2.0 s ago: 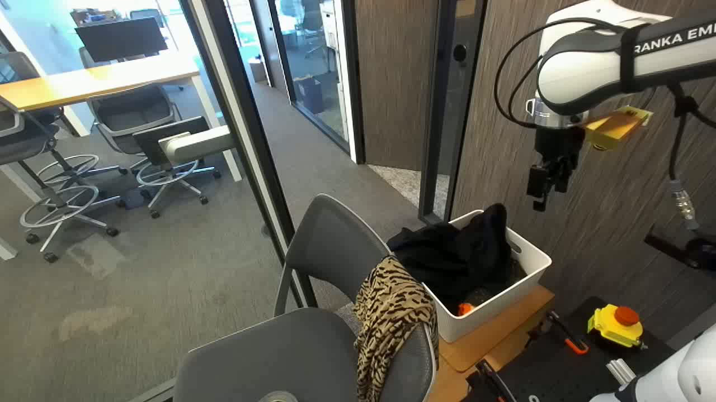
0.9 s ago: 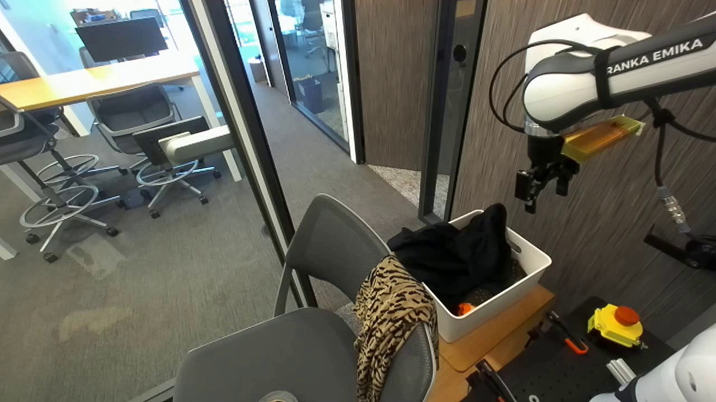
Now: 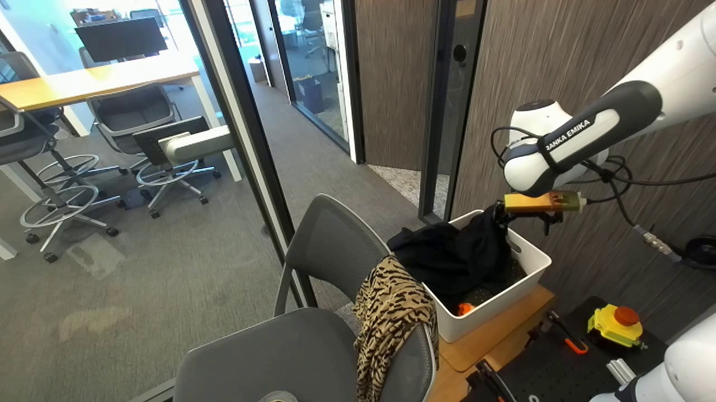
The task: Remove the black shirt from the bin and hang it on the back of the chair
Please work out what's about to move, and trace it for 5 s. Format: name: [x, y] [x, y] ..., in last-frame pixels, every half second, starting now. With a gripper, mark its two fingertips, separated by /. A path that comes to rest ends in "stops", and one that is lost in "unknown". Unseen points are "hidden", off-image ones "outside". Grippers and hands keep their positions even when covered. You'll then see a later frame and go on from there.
gripper: [544, 232]/[507, 233] [526, 235]/[493, 234] [510, 228]/[481, 227] [504, 236]/[476, 234] [504, 236]/[476, 234] [504, 235]/[476, 233] [500, 236]/[478, 235] [491, 237]/[485, 236] [489, 236]/[487, 236] [482, 224]/[481, 224] [457, 187]/[455, 187]

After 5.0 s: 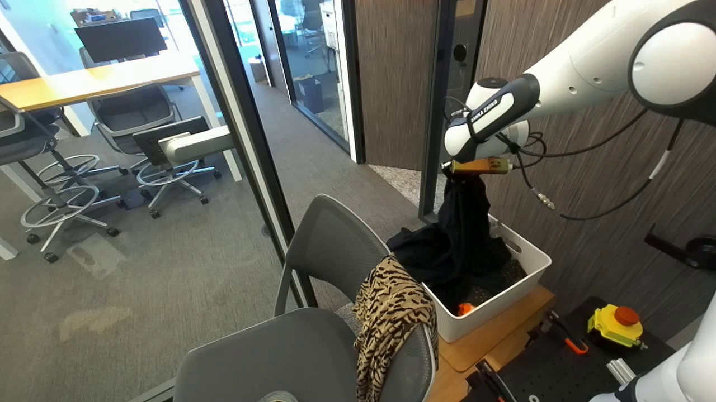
black shirt: [453, 241] [427, 217] [401, 192] [375, 170] [342, 172] [310, 175] [318, 167] [337, 163] [337, 167] [318, 166] [295, 183]
gripper: [457, 187]/[455, 187] [416, 144]/[414, 145] [376, 113]/[374, 113] [344, 89]/[342, 90] [317, 81]/[316, 82] [289, 74]/[288, 74] [299, 59]/[298, 60] [315, 64]/[314, 65] [317, 65]/[316, 67] [284, 80]/[283, 81] [246, 128]/[246, 130]

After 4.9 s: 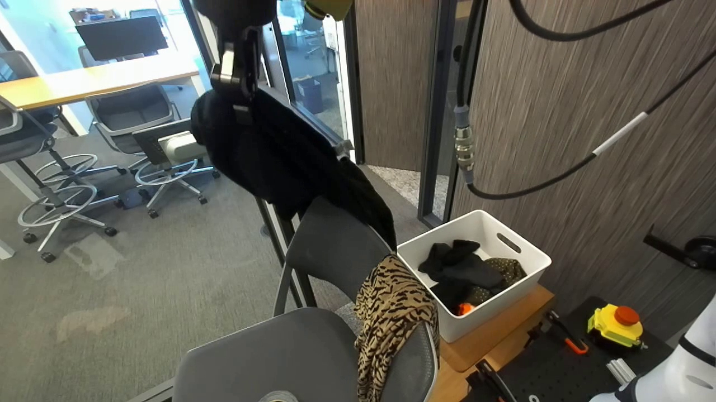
black shirt: [294, 175] [300, 223] [310, 247] [321, 256] [335, 256] [342, 256] stops
gripper: [248, 116]/[247, 118] [254, 222]/[254, 224] [267, 277]/[267, 279] [281, 295]/[280, 298] [278, 279]/[277, 302] [295, 224]/[292, 256] [368, 146]/[359, 173] [445, 137]/[429, 170] [512, 153]/[488, 188] [544, 167]/[517, 197] [550, 174]/[522, 202]

